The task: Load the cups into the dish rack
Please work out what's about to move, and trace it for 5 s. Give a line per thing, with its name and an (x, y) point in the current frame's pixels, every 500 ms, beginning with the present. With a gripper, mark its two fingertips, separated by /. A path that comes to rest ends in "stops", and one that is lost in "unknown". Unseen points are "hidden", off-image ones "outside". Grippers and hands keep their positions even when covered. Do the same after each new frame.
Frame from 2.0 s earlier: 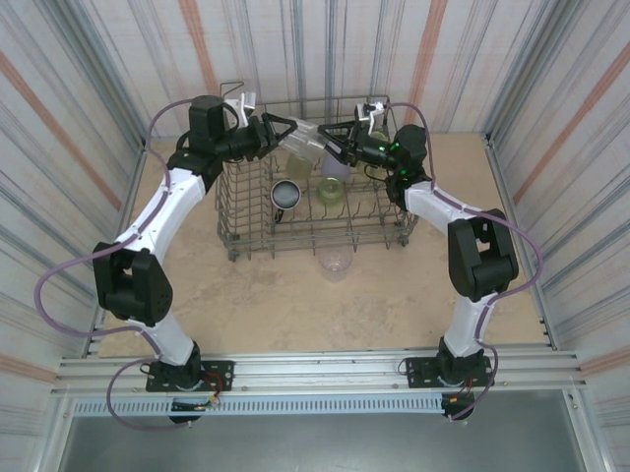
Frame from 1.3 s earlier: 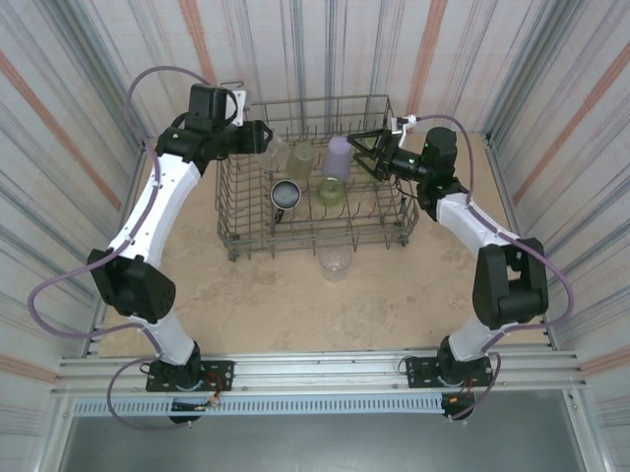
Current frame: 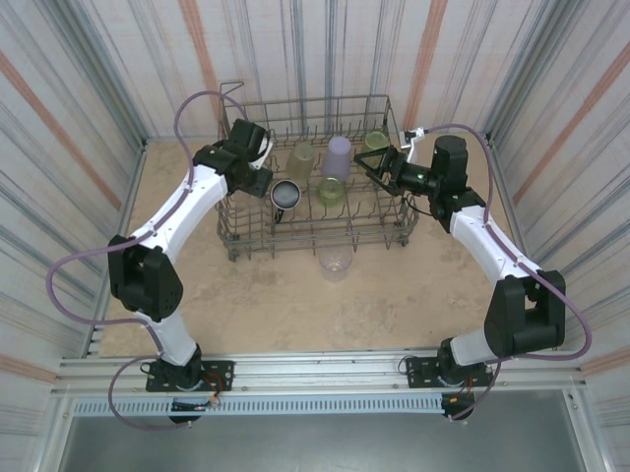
clear plastic cup: (250, 187) (246, 194) hidden hidden hidden hidden (237, 198) stops
robot's left gripper: (240, 175)/(262, 184) (235, 185)/(257, 194) (237, 189)/(259, 197) (234, 189)/(261, 194) (234, 183)/(269, 188) (231, 171)/(267, 176) (218, 149)/(258, 151) (178, 165)/(220, 160) (141, 213)/(182, 198) (138, 244)/(174, 224) (139, 253)/(171, 231)
robot's right gripper: (356, 158)/(366, 172) (355, 158)/(366, 171) (355, 159)/(365, 172) (354, 159)/(364, 172) (352, 161)/(363, 174) (348, 165)/(361, 177) (346, 168)/(360, 181) (347, 174)/(362, 185) (350, 177)/(366, 187) (356, 178)/(374, 188) (358, 180)/(376, 189)

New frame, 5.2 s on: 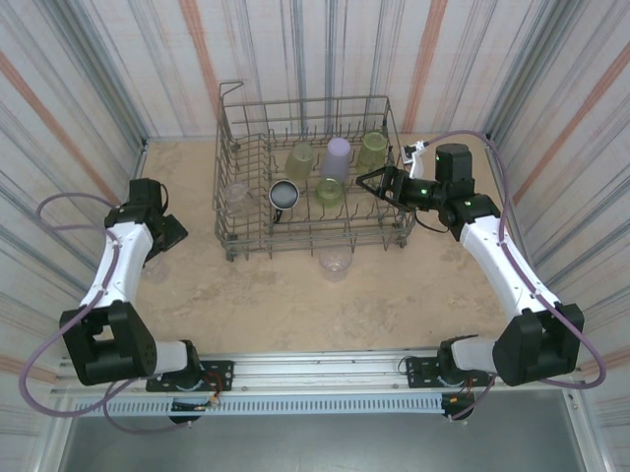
clear plastic cup: (155, 266) (155, 266) (159, 266) (158, 260) (155, 248) hidden hidden (180, 165) (213, 154) (256, 153) (275, 151)
robot's left gripper: (142, 260)/(173, 237) (149, 258)/(177, 238) (161, 254)/(170, 248) (166, 249)/(167, 248) (167, 240)/(168, 239) (172, 222)/(173, 221) (178, 199)/(179, 198) (185, 165)/(187, 164) (219, 152)/(220, 152) (259, 152)/(259, 152) (277, 151)/(277, 151)
robot's right gripper: (358, 181)/(376, 191) (358, 180)/(377, 190) (356, 180)/(376, 191) (355, 180)/(375, 191) (355, 180)/(374, 191) (355, 178)/(374, 189) (354, 179)/(372, 191) (353, 175)/(369, 187) (349, 171)/(363, 184) (334, 165)/(345, 179) (317, 155)/(323, 174)

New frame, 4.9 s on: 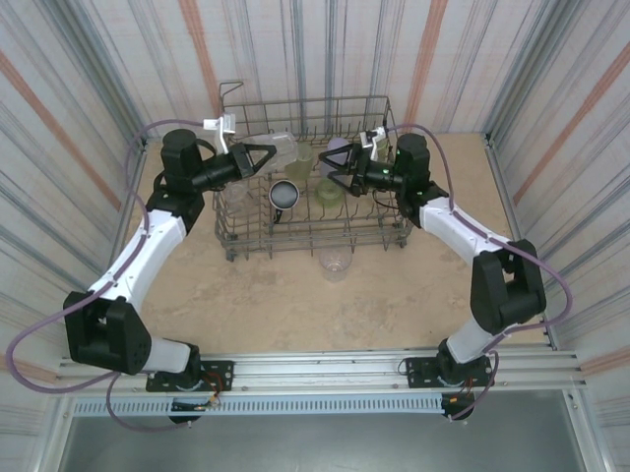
clear plastic cup: (273, 151) (284, 149) (292, 149) (296, 151) (298, 153) (300, 160) (293, 173) (282, 190) (268, 208) (256, 220) (250, 224)
robot's left gripper: (274, 150)/(274, 150) (282, 148)/(282, 148) (292, 149)/(292, 148) (296, 149)/(296, 149) (291, 151)/(298, 146) (245, 144)/(261, 134) (179, 153)/(199, 136) (175, 180)/(195, 160) (171, 178)/(189, 159) stops
robot's right gripper: (321, 157)/(328, 174) (312, 142)/(314, 163) (304, 136)/(305, 160) (302, 137)/(302, 154) (304, 136)/(303, 154) (305, 145)/(310, 159) (295, 165)/(308, 172) (271, 184)/(288, 181) (259, 205)/(276, 196) (246, 223)/(262, 209) (238, 224)/(252, 209)

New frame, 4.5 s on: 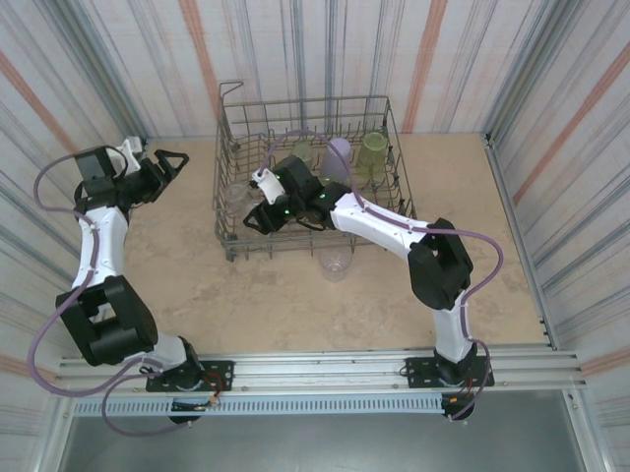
clear plastic cup: (256, 220) (250, 224) (244, 228) (240, 229) (238, 230) (236, 231) (236, 233) (236, 235) (236, 235) (236, 235) hidden
robot's left gripper: (171, 177)/(187, 158) (172, 177)/(187, 158) (172, 176)/(187, 157) (172, 175)/(187, 156) (172, 175)/(187, 156) (173, 176)/(187, 157) (174, 176)/(188, 157) (173, 176)/(188, 157) (180, 178)/(203, 162) (207, 193)/(241, 183) (255, 228)/(293, 228)
robot's right gripper: (246, 223)/(262, 209) (238, 224)/(252, 208) (232, 228)/(245, 212) (231, 228)/(244, 210) (227, 229)/(240, 208) (225, 230)/(240, 206) (228, 235)/(246, 207) (241, 226)/(261, 200) (278, 200)/(304, 182) (315, 191)/(345, 182) (332, 197)/(362, 191)

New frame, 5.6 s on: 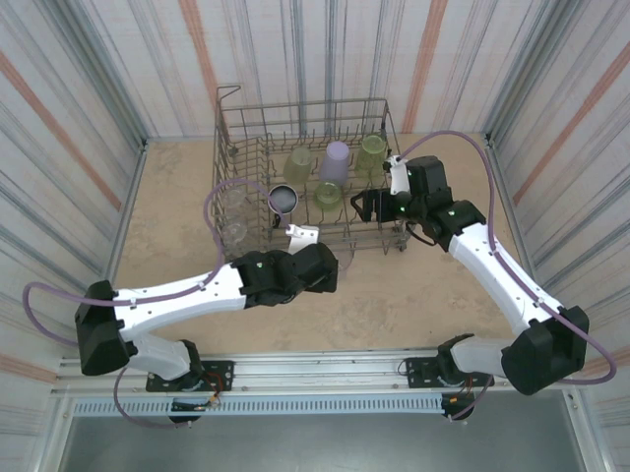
clear plastic cup: (335, 263) (335, 263) (335, 263) (335, 263) (335, 263) (335, 261) (335, 257) (330, 240) (321, 217) (313, 193) (295, 166)
robot's left gripper: (294, 263)/(332, 267) (294, 257)/(330, 254) (299, 245)/(334, 240) (303, 242)/(339, 239) (305, 258)/(336, 257) (311, 260)/(323, 259) (317, 260)/(318, 260) (318, 250)/(320, 250) (319, 230)/(321, 230) (291, 193)/(292, 193) (259, 163)/(259, 162)
robot's right gripper: (353, 201)/(384, 198) (362, 203)/(393, 201) (369, 203)/(399, 203) (368, 202)/(398, 202) (367, 203)/(397, 203) (368, 202)/(398, 202) (370, 201)/(399, 201) (369, 201)/(398, 202) (371, 200)/(399, 202) (368, 195)/(394, 198) (357, 174)/(378, 182)

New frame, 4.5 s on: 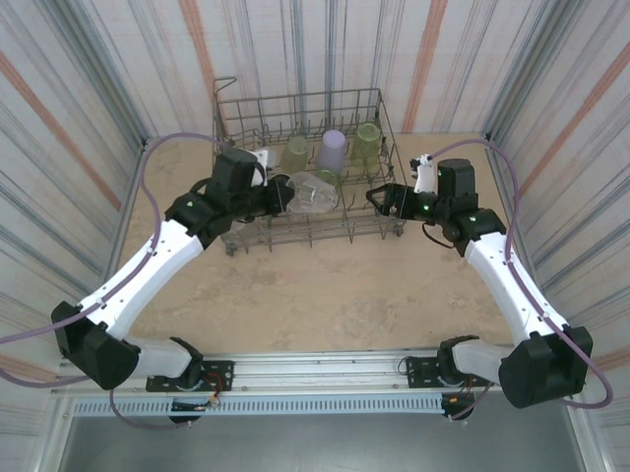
clear plastic cup: (313, 193) (295, 166) (278, 139) (271, 135) (265, 131) (262, 129) (261, 128) (259, 128) (259, 125) (262, 128) (268, 145)
robot's left gripper: (291, 194)/(292, 194) (259, 163)/(260, 162) (260, 148)/(261, 147) (250, 142)/(250, 141) (249, 141)/(249, 140) (250, 138)/(250, 137) (250, 137)/(250, 136) (250, 139)/(250, 136) (224, 144)/(225, 124) (202, 151)/(210, 130) (198, 159)/(212, 145)
robot's right gripper: (368, 195)/(394, 199) (357, 175)/(378, 183) (331, 160)/(349, 167) (308, 147)/(320, 155) (291, 136)/(299, 144) (280, 134)/(285, 142) (276, 125)/(277, 133) (273, 125)/(274, 132) (275, 124)/(279, 132) (272, 108)/(284, 114) (273, 140)/(289, 143)

